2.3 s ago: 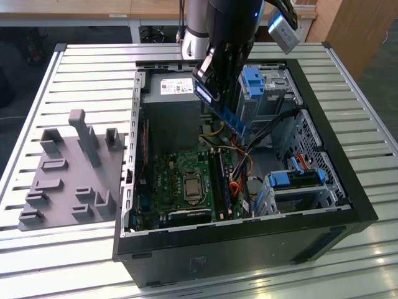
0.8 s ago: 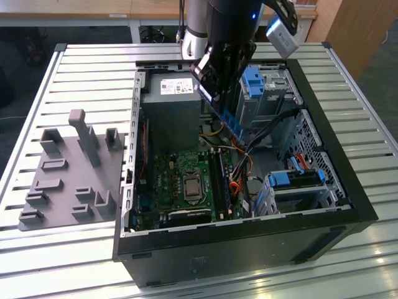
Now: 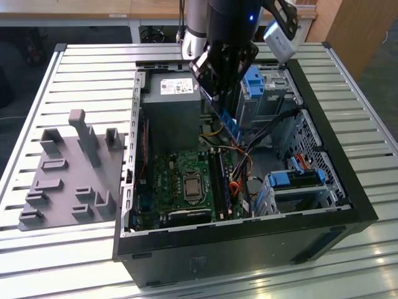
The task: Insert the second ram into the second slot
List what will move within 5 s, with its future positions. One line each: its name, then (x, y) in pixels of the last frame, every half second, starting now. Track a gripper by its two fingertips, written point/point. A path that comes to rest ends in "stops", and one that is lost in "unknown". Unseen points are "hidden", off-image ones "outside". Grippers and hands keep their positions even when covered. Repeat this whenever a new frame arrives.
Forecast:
blue RAM stick: (220, 111) (221, 112) (221, 113) (221, 113) (221, 114) (221, 114) (221, 115) (221, 115) (221, 116) (221, 117) (220, 120)

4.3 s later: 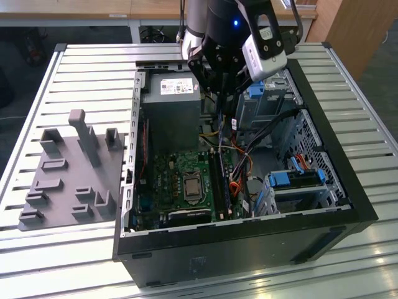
blue RAM stick: (221, 116) (220, 119) (220, 121) (220, 122) (220, 123) (220, 124) (220, 125) (220, 127) (220, 129) (220, 131) (220, 133)
black robot gripper: (218, 113)/(223, 113) (218, 115)/(223, 115) (218, 118)/(223, 118) (218, 119)/(223, 119) (218, 120)/(223, 120) (218, 121)/(223, 121) (218, 122)/(223, 122) (217, 124)/(222, 124) (217, 126)/(222, 126) (217, 128)/(222, 128) (217, 130)/(222, 130)

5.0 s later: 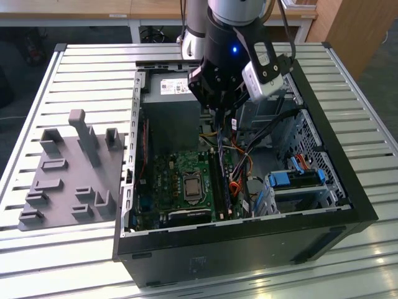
blue RAM stick: (220, 133) (220, 134) (219, 135) (219, 136) (219, 137) (219, 138) (219, 139) (219, 140) stops
black robot gripper: (217, 130)/(222, 130) (217, 131)/(222, 131) (217, 132)/(222, 132) (217, 133)/(222, 133) (217, 134)/(222, 134) (216, 135)/(221, 135) (216, 135)/(221, 135) (216, 136)/(221, 136) stops

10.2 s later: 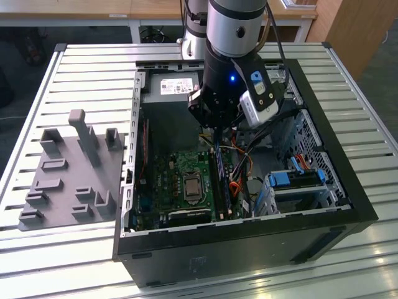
blue RAM stick: (218, 150) (218, 151) (218, 151) (218, 152) (218, 152) (219, 153) (219, 154) (219, 154) (219, 156) stops
black robot gripper: (216, 147)/(220, 147) (216, 147)/(220, 147) (216, 148)/(220, 148) (216, 149)/(220, 149) (216, 149)/(220, 149) (216, 150)/(220, 150) (216, 151)/(221, 151) (216, 151)/(221, 151) (217, 153)/(221, 153) stops

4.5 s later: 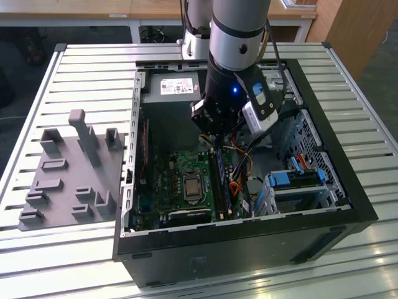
blue RAM stick: (220, 157) (219, 158) (219, 159) (219, 161) (219, 162) (219, 162) stops
black robot gripper: (217, 154)/(221, 154) (217, 155)/(221, 155) (217, 156)/(221, 156) (216, 158)/(221, 158) (216, 158)/(221, 158) (216, 159)/(221, 159) stops

